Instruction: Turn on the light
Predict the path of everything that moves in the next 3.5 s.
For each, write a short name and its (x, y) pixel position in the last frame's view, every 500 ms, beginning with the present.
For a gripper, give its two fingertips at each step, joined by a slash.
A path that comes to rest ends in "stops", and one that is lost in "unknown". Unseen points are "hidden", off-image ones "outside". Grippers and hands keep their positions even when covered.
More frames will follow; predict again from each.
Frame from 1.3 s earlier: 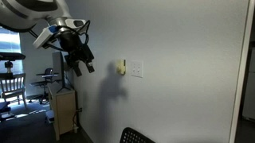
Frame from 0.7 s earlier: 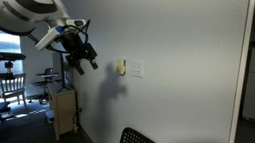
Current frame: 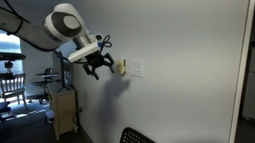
black robot gripper: (98, 79)/(113, 73) (101, 79)/(115, 72) (104, 79)/(119, 72) (114, 79)/(126, 71) (123, 79)/(131, 69) (125, 80)/(133, 72) (126, 81)/(134, 72) (127, 80)/(134, 70)

